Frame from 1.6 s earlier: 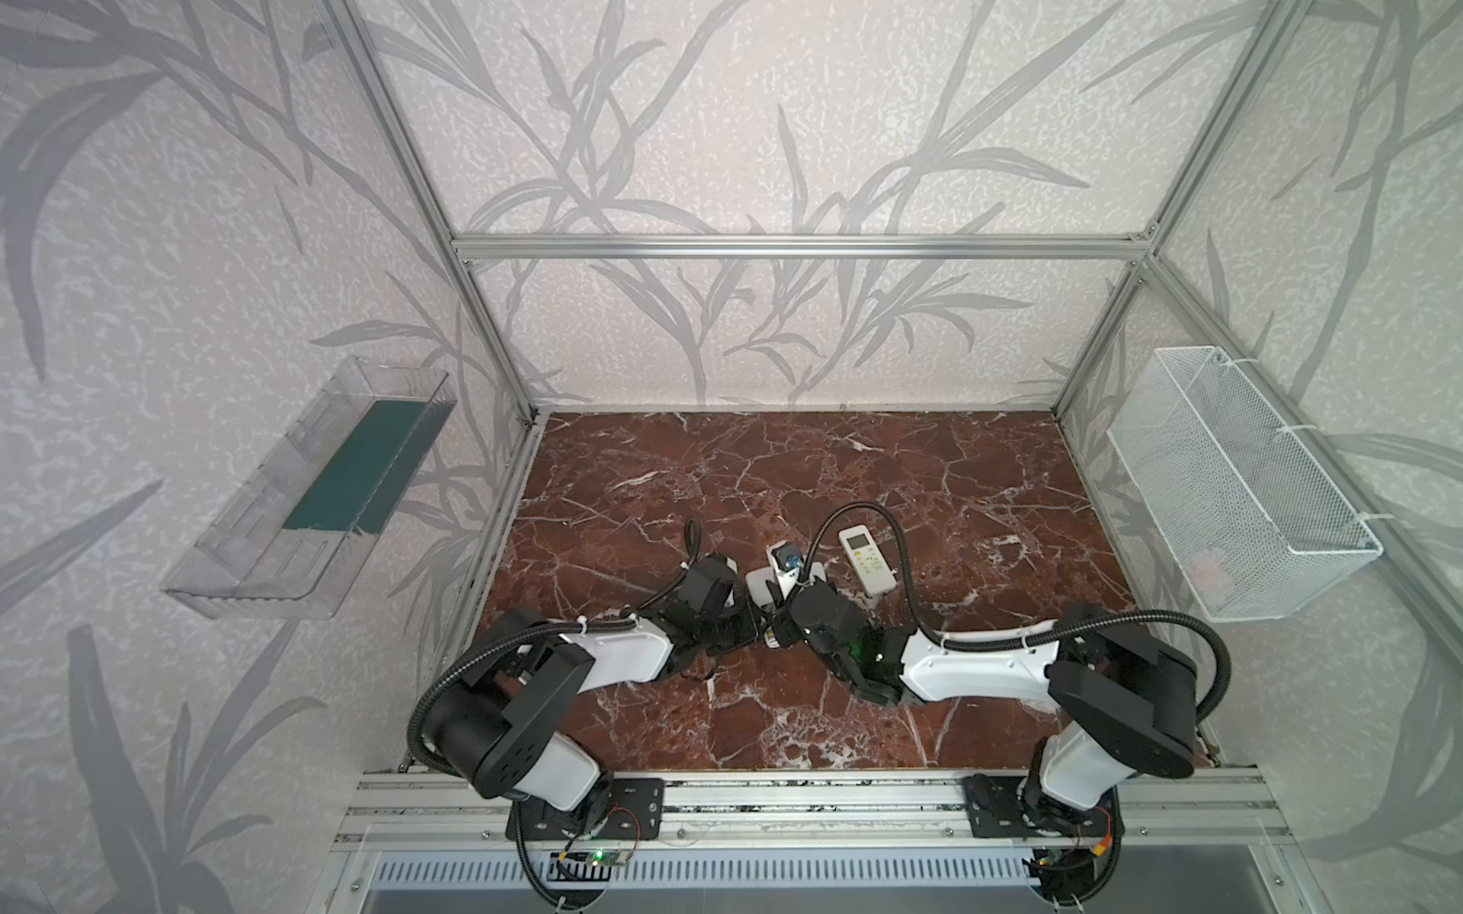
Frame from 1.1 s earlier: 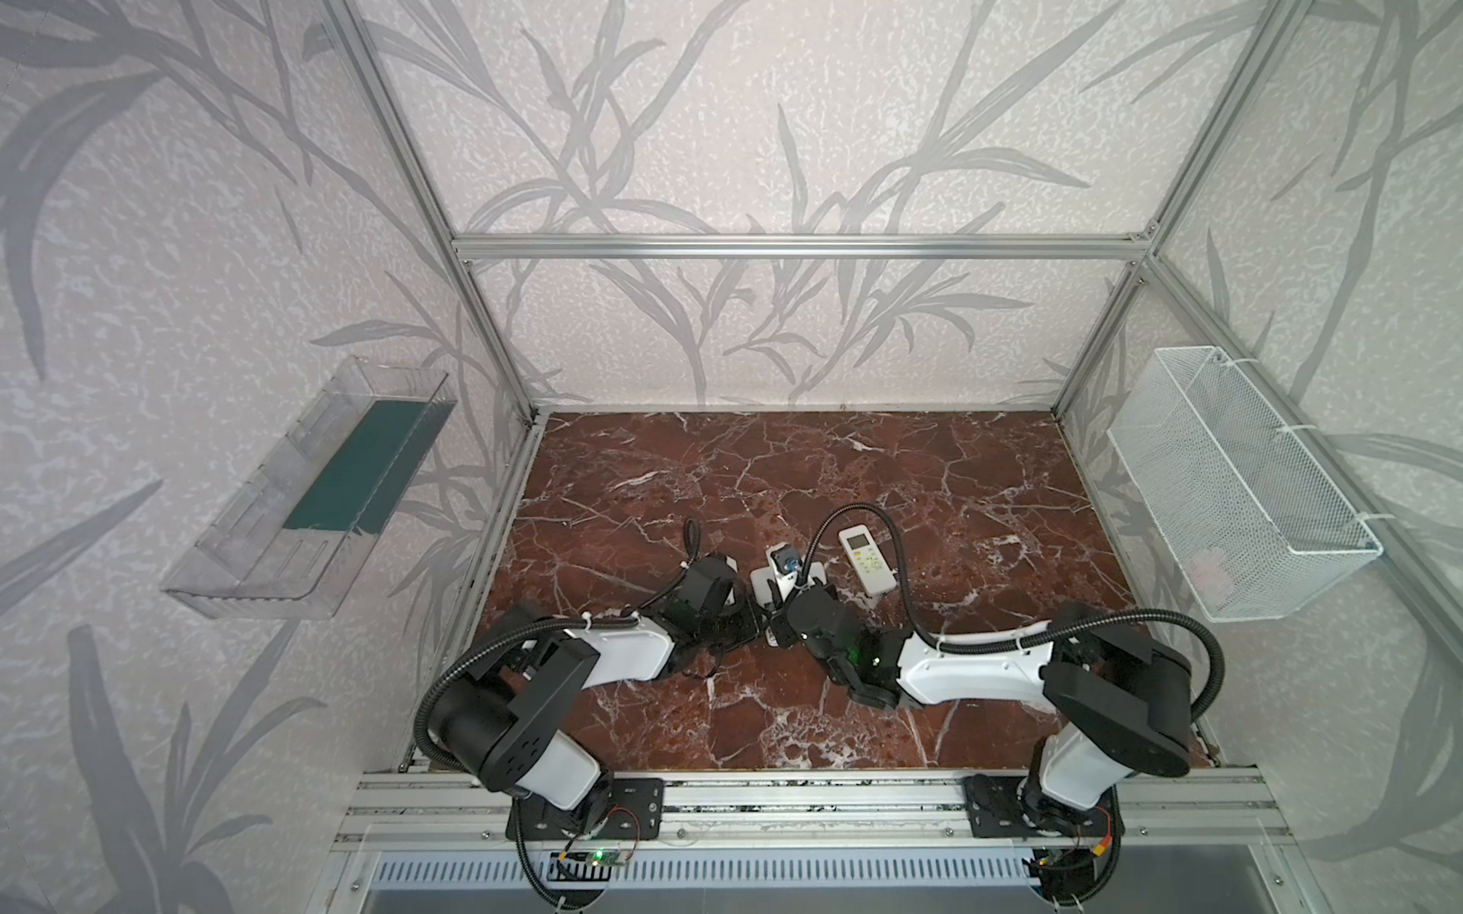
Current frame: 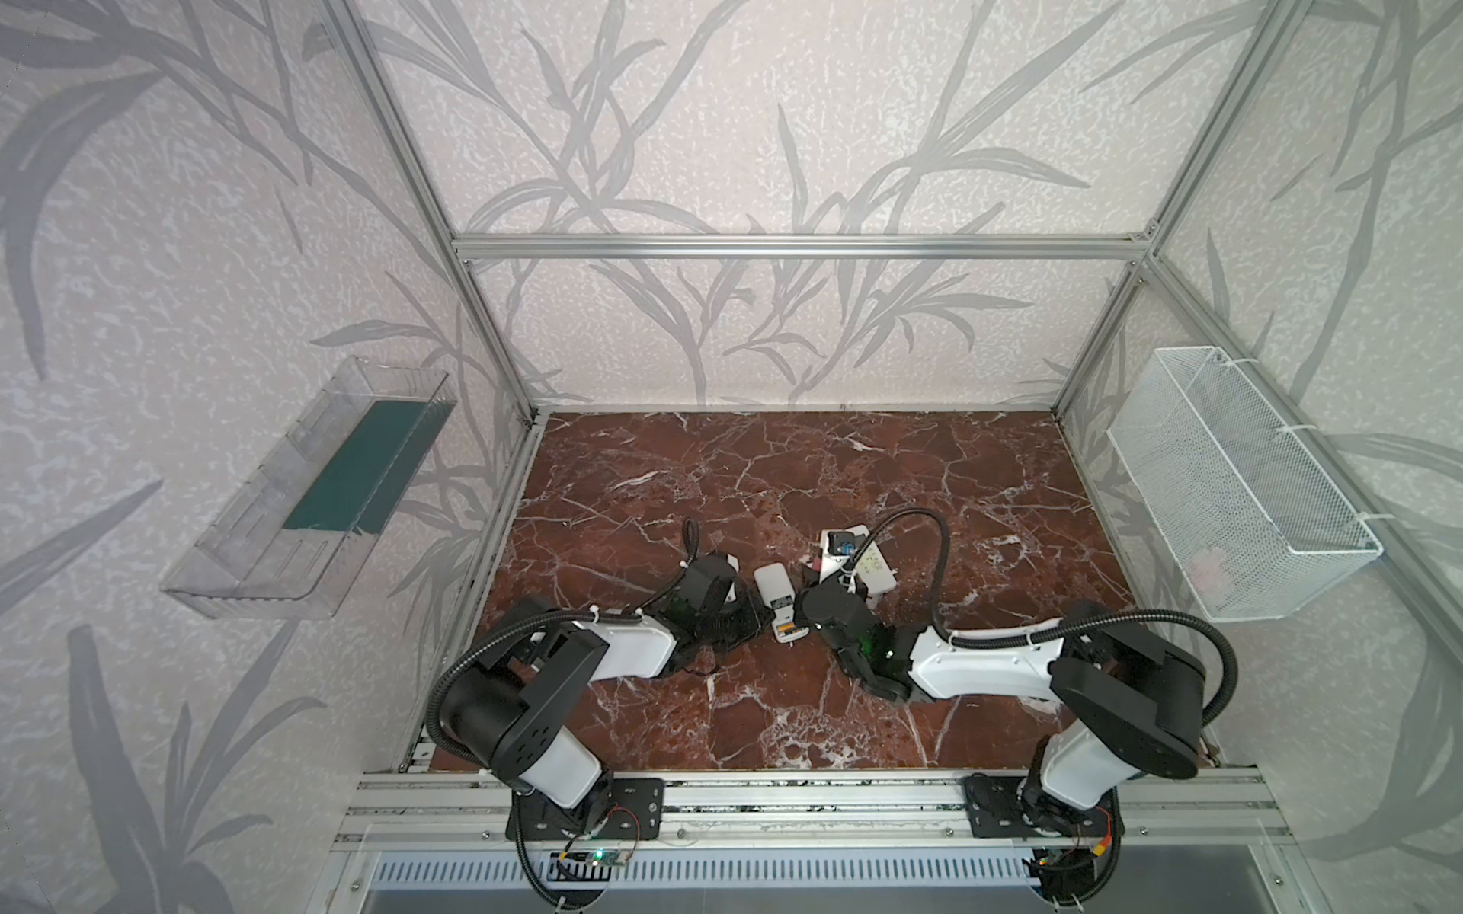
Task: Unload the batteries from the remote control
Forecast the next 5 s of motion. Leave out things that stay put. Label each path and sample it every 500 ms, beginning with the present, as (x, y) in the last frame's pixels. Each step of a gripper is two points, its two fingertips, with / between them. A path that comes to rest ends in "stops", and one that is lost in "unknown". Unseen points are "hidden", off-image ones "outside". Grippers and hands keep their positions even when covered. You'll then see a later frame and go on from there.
red-handled screwdriver: (807, 585) (826, 585) (837, 585) (837, 580) (836, 576) (832, 576) (805, 558) (793, 574) (795, 575) (803, 573) (814, 571)
robot's left gripper: (773, 621)/(775, 619) (778, 618)/(780, 617) (780, 616)/(782, 615) (781, 620)/(783, 619) (781, 620)/(783, 619) (772, 624)/(779, 621) (771, 618)/(783, 612) (779, 609)/(790, 603) (784, 603)/(793, 598) stops
robot's right gripper: (800, 565)/(809, 565) (827, 560)/(835, 563) (834, 562)/(842, 565) (834, 554)/(842, 557) (837, 545)/(845, 548) (825, 548)/(834, 548) (785, 535)/(793, 532) (774, 556)/(781, 552) (774, 558)/(781, 553) (781, 557)/(787, 552) (794, 556)/(800, 554)

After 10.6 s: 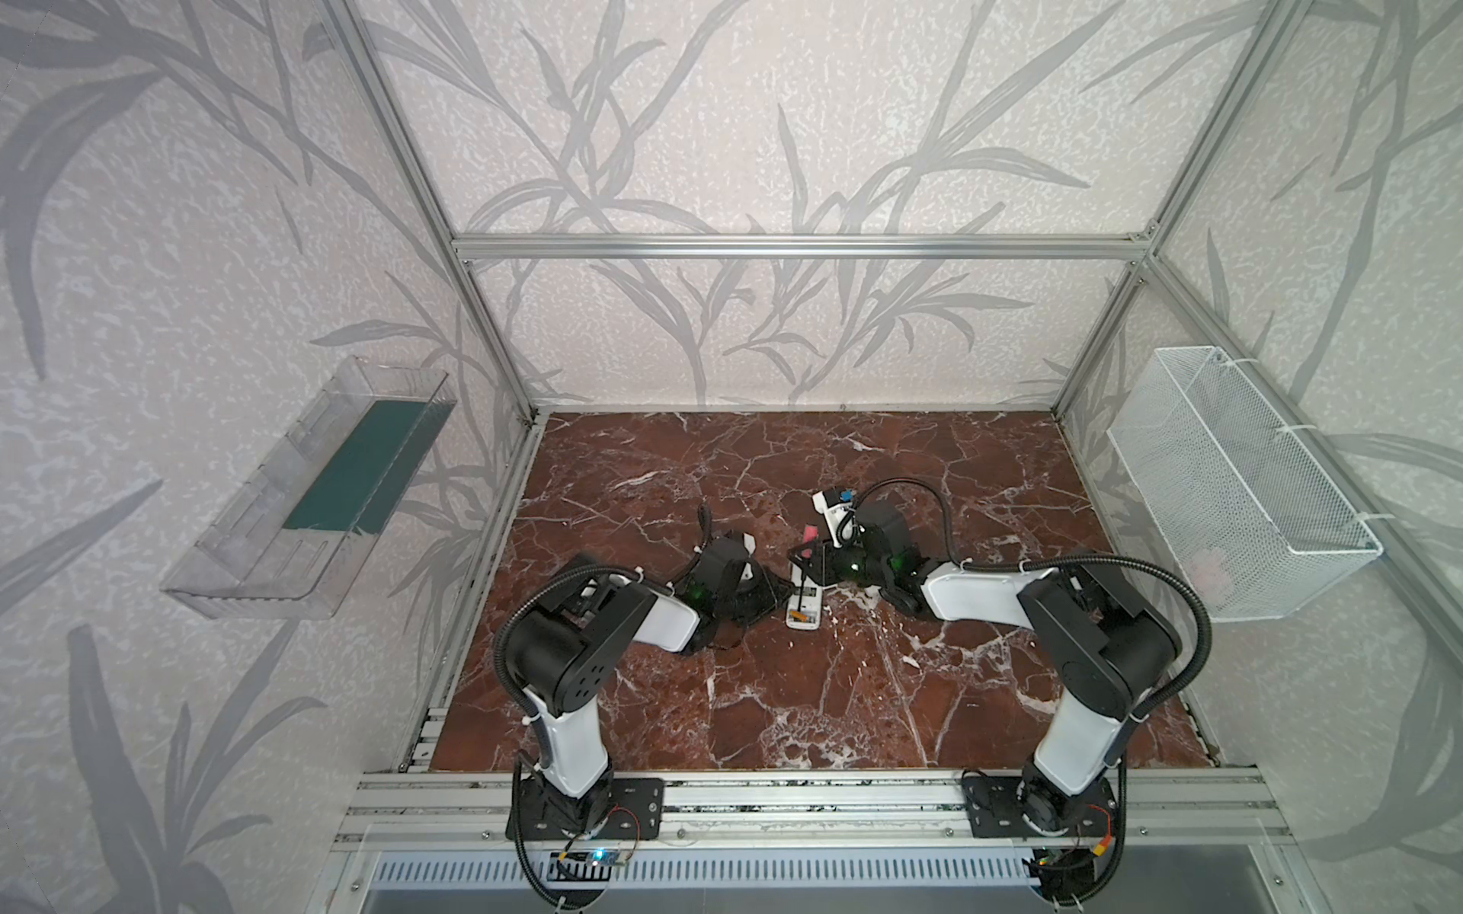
white remote control: (805, 592) (805, 592) (805, 592) (805, 592) (805, 592) (805, 592) (806, 593) (807, 594) (773, 583) (741, 567) (741, 567)
red-handled screwdriver: (805, 569) (805, 571) (805, 575) (810, 565) (847, 548) (902, 570) (928, 595) (935, 603) (917, 615) stops
orange battery: (800, 617) (795, 615) (773, 628) (746, 632) (727, 627) stops
robot's left gripper: (790, 595)/(795, 591) (790, 594)/(795, 591) (790, 594)/(795, 590) (790, 594)/(795, 591) (781, 597)/(793, 592) (770, 558)/(795, 556) (827, 593)/(853, 601) (834, 606)/(852, 613) (799, 589)/(817, 594) (766, 570)/(789, 573) (765, 549)/(794, 552)
robot's right gripper: (785, 551)/(791, 550) (786, 555)/(792, 554) (785, 555)/(791, 553) (790, 555)/(796, 553) (822, 519)/(829, 517) (891, 536)/(900, 536) (911, 575)/(920, 576) (926, 591)/(937, 593) (924, 587)/(951, 592) (880, 561)/(912, 560) (848, 564)/(886, 557)

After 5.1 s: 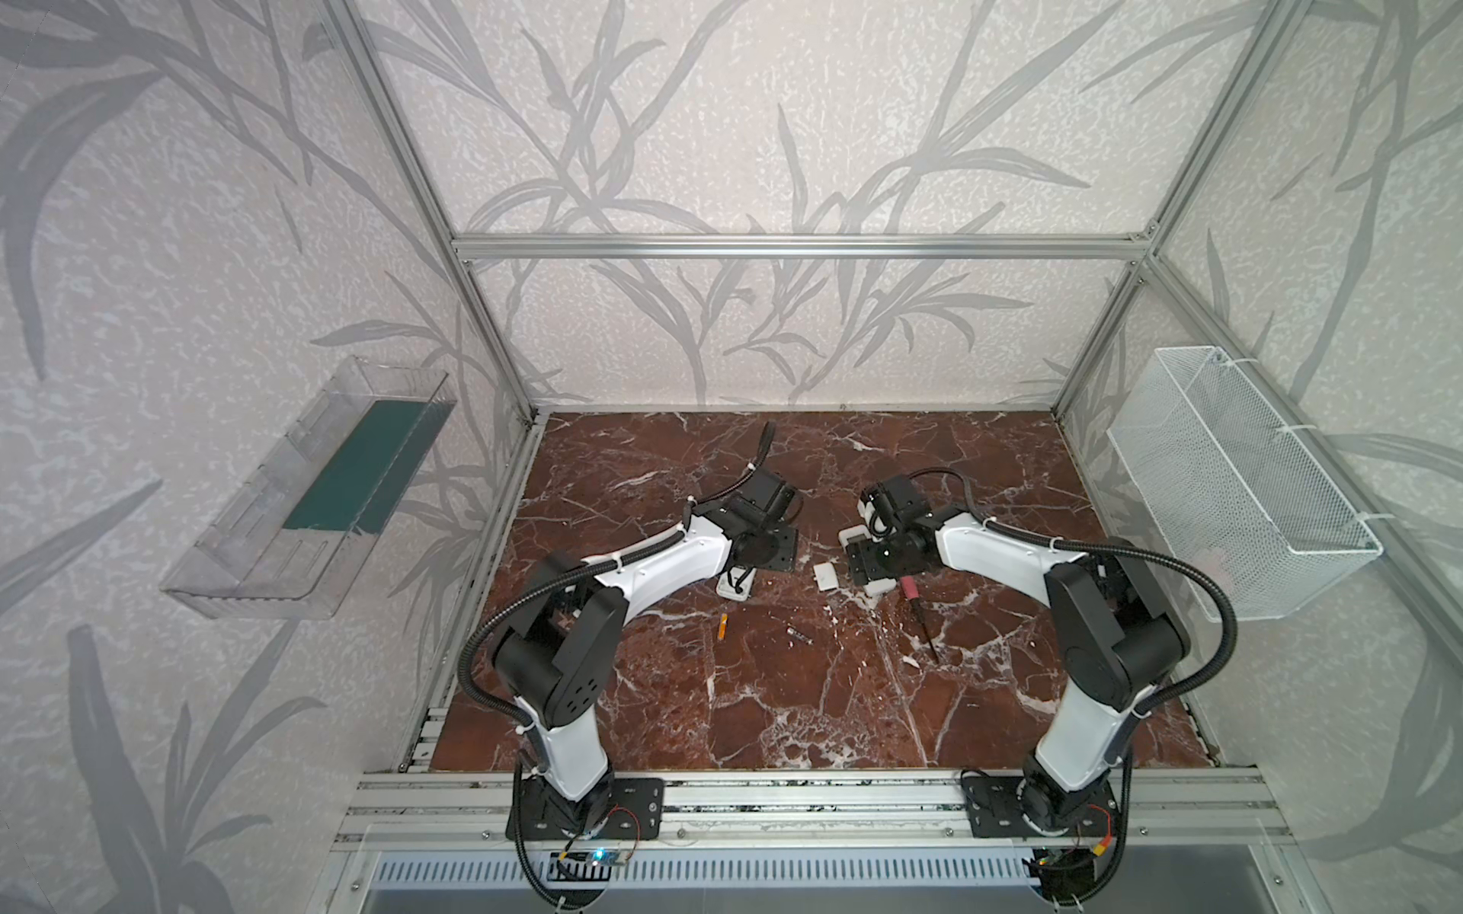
cream remote control with display: (866, 560) (862, 560) (862, 558) (853, 514) (820, 509) (812, 515) (809, 518) (796, 516) (779, 523) (774, 529) (773, 537)
robot's left gripper: (765, 549)/(794, 552) (747, 556)/(778, 559) (716, 542)/(770, 551) (773, 509)/(813, 525) (803, 507)/(818, 506) (809, 510)/(813, 508) (808, 513)/(811, 510) (787, 499)/(792, 495) (770, 514)/(776, 510) (756, 516)/(761, 511) (755, 516)/(760, 511)
robot's right gripper: (845, 568)/(884, 560) (849, 574)/(874, 566) (853, 574)/(878, 564) (838, 531)/(864, 519) (807, 541)/(829, 523) (798, 546)/(820, 528) (804, 539)/(837, 517) (818, 560)/(850, 524) (782, 585)/(809, 544) (772, 569)/(793, 538) (766, 551)/(777, 536)

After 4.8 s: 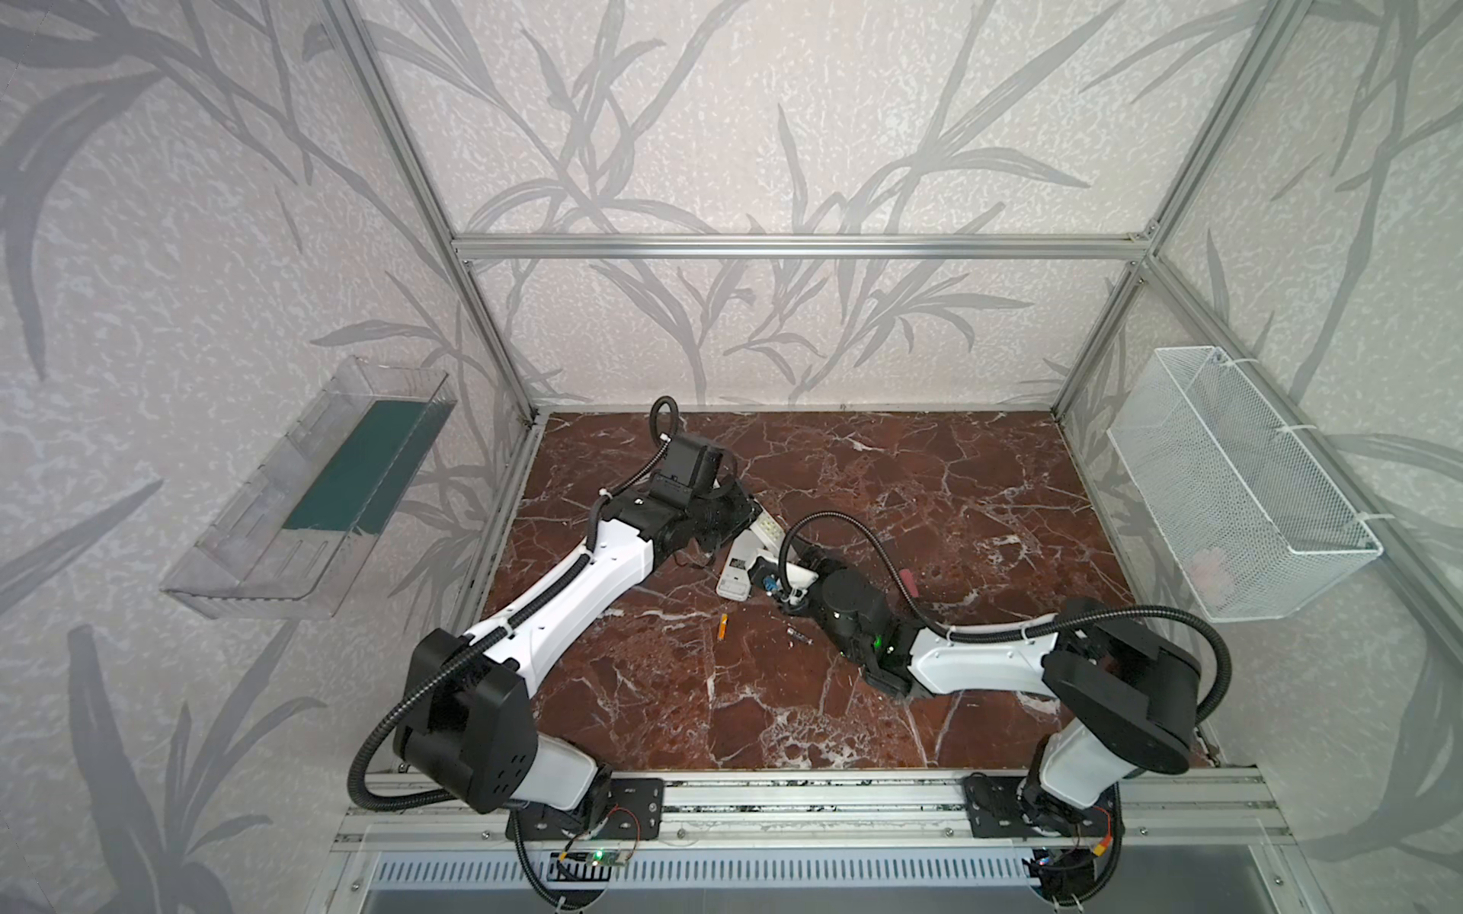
cream remote control with display: (773, 535) (773, 542) (773, 543) (782, 522) (795, 495) (807, 468) (788, 470) (775, 475) (774, 479) (771, 497) (765, 489)
small white battery cover: hidden hidden hidden hidden hidden (825, 496) (811, 497) (800, 500) (797, 501) (792, 518) (785, 508)
robot's left gripper: (757, 513)/(762, 508) (753, 516)/(758, 511) (755, 519)/(771, 501) (747, 492)/(783, 467) (684, 474)/(723, 467) (745, 466)/(755, 481) (767, 460)/(768, 475) (784, 468)/(783, 470) (780, 467)/(781, 467) (773, 492)/(776, 490) (767, 481)/(770, 478)
robot's right gripper: (767, 552)/(783, 530) (767, 543)/(773, 536) (765, 542)/(771, 535) (773, 523)/(780, 516) (818, 502)/(826, 497) (810, 490)/(815, 487) (794, 493)/(798, 490) (788, 496)/(791, 493) (805, 477)/(822, 478) (800, 498)/(818, 509) (785, 487)/(795, 498)

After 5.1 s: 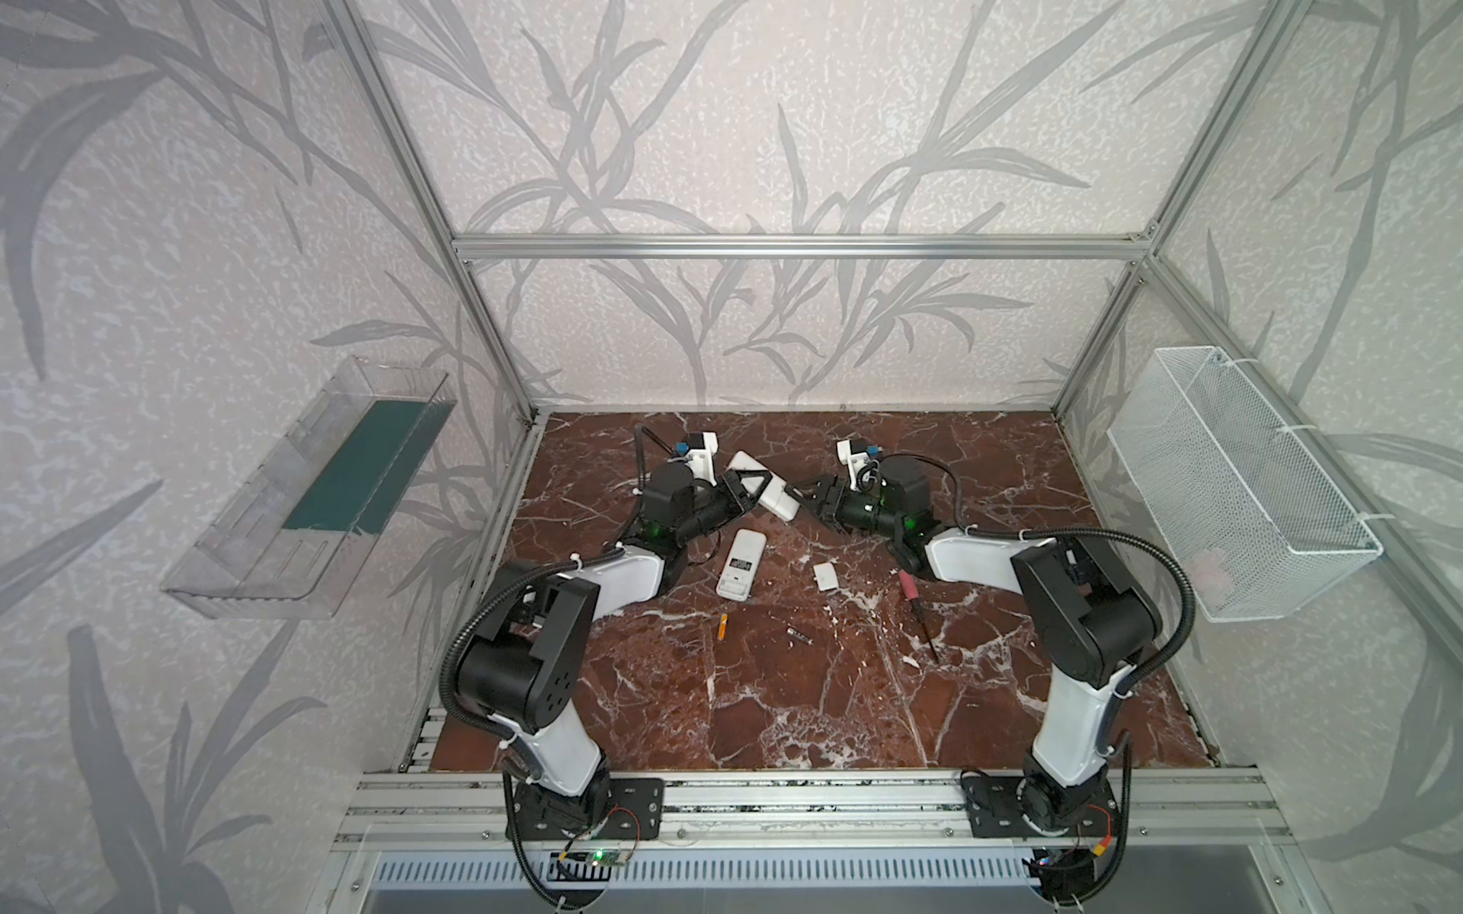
cream remote control with display: (764, 487) (773, 482) (778, 490) (794, 497) (811, 503) (829, 508) (826, 511) (824, 515) (824, 518) (829, 512) (825, 505)
small white battery cover: (784, 505) (791, 500) (797, 508) (812, 516) (830, 523) (847, 528) (842, 532) (838, 537) (837, 543) (848, 552) (846, 555)
robot's left gripper: (767, 479)/(770, 476) (772, 474)/(775, 471) (779, 482)/(782, 479) (787, 491)/(790, 488) (808, 492)/(811, 489) (829, 495)/(832, 493) (831, 503)/(835, 501) (827, 506)/(831, 505) (827, 508)/(832, 508) (836, 502)/(840, 502) (825, 492)/(829, 492)
robot's right gripper: (784, 486)/(794, 496) (788, 495)/(798, 503) (794, 494)/(803, 502) (812, 509)/(821, 515) (822, 512)/(837, 522) (842, 526)/(865, 526) (836, 513)/(858, 510) (835, 522)/(856, 521) (844, 532)/(867, 529) (836, 548)/(862, 534) (843, 524)/(870, 513)

